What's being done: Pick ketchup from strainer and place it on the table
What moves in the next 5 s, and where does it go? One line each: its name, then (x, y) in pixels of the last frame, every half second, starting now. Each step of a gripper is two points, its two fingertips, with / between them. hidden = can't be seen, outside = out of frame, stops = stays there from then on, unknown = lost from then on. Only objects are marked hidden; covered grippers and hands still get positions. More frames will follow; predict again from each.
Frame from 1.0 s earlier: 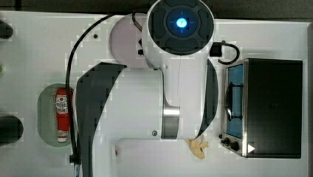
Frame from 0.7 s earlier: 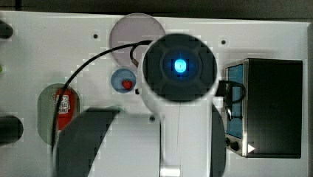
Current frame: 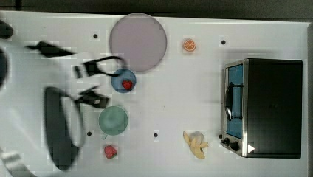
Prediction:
red ketchup bottle: hidden (65, 114) (65, 114) (65, 114) (60, 111) (55, 107) (49, 103) (53, 92) (79, 74) hidden (176, 79)
gripper: (97, 100)/(67, 88) (53, 121)/(26, 120) (54, 113)/(28, 114) (68, 114)/(46, 115) (75, 118)/(55, 119) (72, 115)/(57, 115) (52, 112)/(35, 110) (51, 102)/(32, 99) (110, 75)/(93, 68) (182, 72)/(167, 63) (183, 88)/(168, 81)

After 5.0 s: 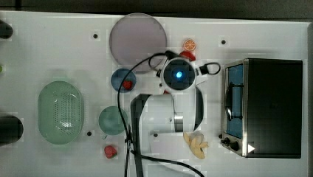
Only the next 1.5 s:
red ketchup bottle: (177, 78) (165, 94) stops
gripper: (184, 86)/(169, 79) (172, 106)/(158, 100) (175, 105)/(155, 97) (180, 89)/(159, 77)

